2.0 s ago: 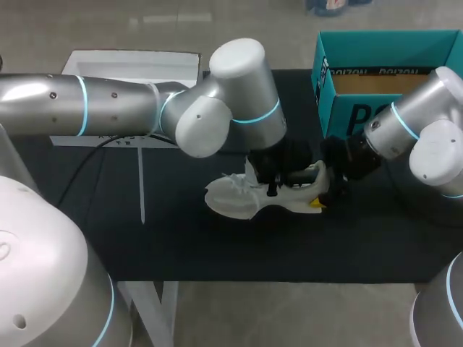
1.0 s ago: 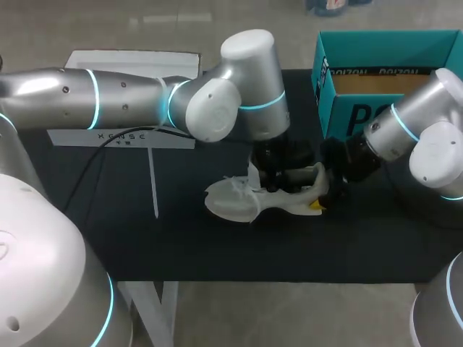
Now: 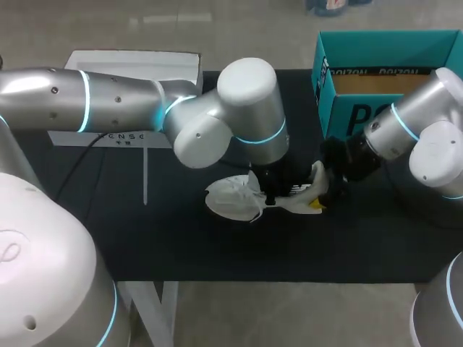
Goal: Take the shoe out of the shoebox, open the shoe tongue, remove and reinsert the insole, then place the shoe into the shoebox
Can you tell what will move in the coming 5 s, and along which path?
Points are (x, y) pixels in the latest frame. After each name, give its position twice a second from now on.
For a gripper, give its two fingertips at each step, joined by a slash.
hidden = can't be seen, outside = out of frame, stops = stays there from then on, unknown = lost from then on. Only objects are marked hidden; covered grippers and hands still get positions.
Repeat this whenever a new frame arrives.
blue and black insole: (268, 194) (268, 194) (268, 193) (268, 191) (269, 184) (271, 175) (275, 166) (279, 158) (282, 157) (292, 156) (305, 142)
robot's left gripper: (281, 191)/(280, 204) (279, 193)/(278, 203) (279, 198)/(279, 200) (278, 193)/(278, 194) (275, 182)/(275, 182) (273, 170)/(273, 170) (271, 157)/(271, 157) (276, 150)/(276, 151) (283, 152)/(283, 152) (294, 149)/(294, 149) (310, 131)/(310, 132)

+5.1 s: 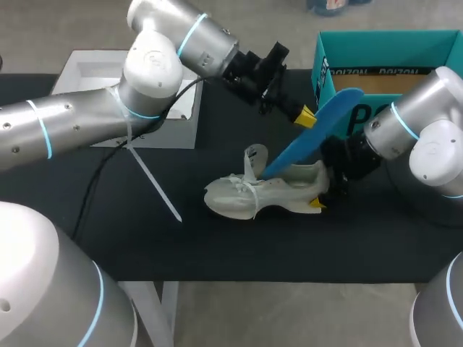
blue and black insole: (307, 139) (303, 137) (298, 136) (294, 141) (292, 152) (289, 162) (287, 171) (291, 176) stops
robot's left gripper: (313, 124)/(313, 125) (308, 116)/(308, 116) (301, 115)/(301, 115) (284, 129)/(284, 129) (286, 140)/(286, 140) (274, 147)/(274, 147) (271, 157)/(271, 157) (278, 160)/(278, 160) (276, 164)/(275, 164) (274, 166)/(273, 166) (273, 167)/(272, 167)
robot's right gripper: (311, 206)/(307, 183) (311, 206)/(307, 183) (311, 206)/(307, 183) (311, 206)/(307, 183) (311, 206)/(307, 183) (314, 207)/(310, 182) (320, 201)/(315, 174) (319, 194)/(315, 166) (313, 189)/(308, 160) stops

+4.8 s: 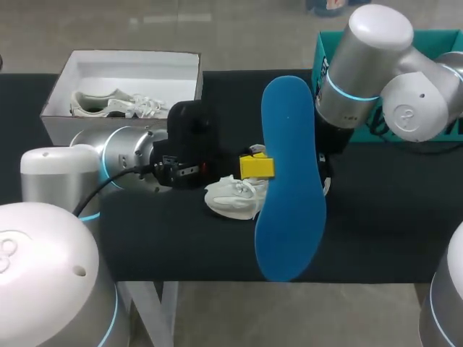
white sneaker: (266, 190) (266, 190) (266, 190) (266, 190) (267, 189) (268, 187) (271, 176) (275, 160) (278, 155) (278, 157) (277, 161)
robot's right gripper: (311, 190)/(307, 160) (311, 190)/(307, 160) (311, 190)/(307, 160) (307, 175)/(302, 146) (286, 177)/(283, 148) (282, 171)/(280, 162) (287, 166)/(287, 165) (295, 159)/(296, 158) (290, 155)/(292, 154) (283, 159)/(285, 159) (284, 164)/(286, 164)

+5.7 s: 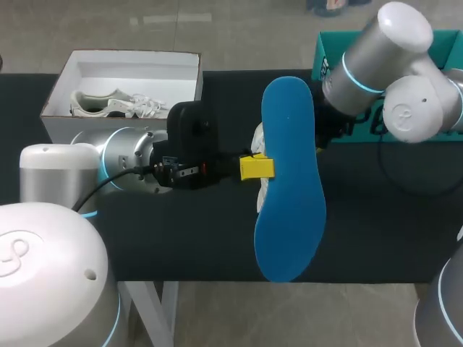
blue and black insole: (291, 179) (291, 179) (291, 179) (291, 179) (291, 179) (284, 151) (279, 143) (279, 129) (285, 111) (290, 96) (298, 100)
robot's left gripper: (273, 167)/(273, 167) (273, 167)/(273, 167) (273, 167)/(273, 167) (273, 167)/(273, 167) (273, 167)/(272, 167) (270, 146)/(269, 146) (265, 141)/(264, 141) (266, 126)/(266, 127) (267, 108)/(267, 108) (275, 94)/(275, 94) (285, 101)/(285, 101)
robot's right gripper: (279, 148)/(307, 151) (280, 148)/(311, 152) (316, 101)/(338, 119) (339, 72)/(353, 101) (358, 50)/(367, 82) (364, 56)/(375, 89) (355, 59)/(366, 92) (356, 57)/(367, 90) (352, 56)/(359, 92) (355, 47)/(355, 86) (353, 34)/(351, 73)

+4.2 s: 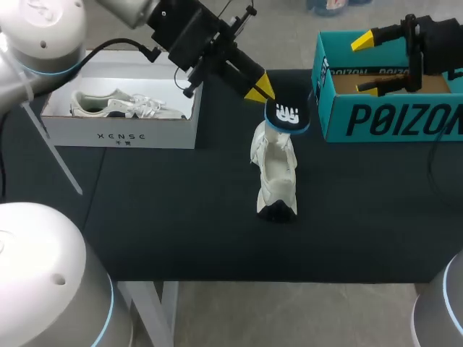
blue and black insole: (288, 103) (293, 98) (301, 100) (310, 96) (321, 89) (322, 93) (311, 102) (302, 112) (299, 117) (298, 117) (299, 112)
robot's left gripper: (272, 99)/(271, 99) (277, 96)/(277, 96) (287, 107)/(287, 107) (302, 94)/(302, 95) (316, 88)/(315, 89) (311, 88)/(295, 102) (310, 59)/(268, 84) (317, 52)/(270, 68) (318, 42)/(268, 54) (318, 40)/(268, 52) (316, 43)/(266, 51)
robot's right gripper: (352, 48)/(356, 86) (356, 42)/(356, 82) (348, 38)/(347, 76) (333, 49)/(333, 79) (328, 62)/(328, 70) (323, 73)/(323, 75) (312, 82)/(313, 84) (302, 88)/(303, 90) (299, 93)/(300, 95) (299, 93)/(299, 95) (302, 85)/(302, 87)

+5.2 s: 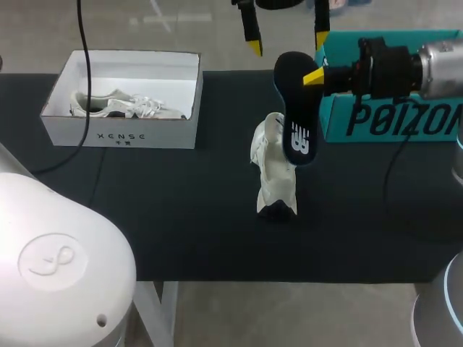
blue and black insole: (299, 106) (308, 100) (320, 95) (336, 85) (343, 73) (335, 68) (329, 69) (330, 69) (331, 71) (329, 74) (327, 78)
robot's left gripper: (313, 48)/(263, 54) (330, 41)/(279, 51) (317, 21)/(269, 42) (304, 19)/(266, 55) (308, 11)/(282, 54) (313, 12)/(295, 55) (323, 24)/(314, 53) (319, 34)/(315, 51) (324, 43)/(321, 54) (323, 50)/(322, 52) (311, 62)/(310, 64)
robot's right gripper: (303, 82)/(304, 84) (302, 81)/(302, 83) (325, 71)/(325, 73) (333, 69)/(333, 71) (347, 51)/(347, 53) (338, 40)/(338, 42) (332, 42)/(332, 45) (332, 45)/(332, 47) (333, 46)/(333, 48) (333, 46)/(333, 49) (360, 55)/(364, 84)

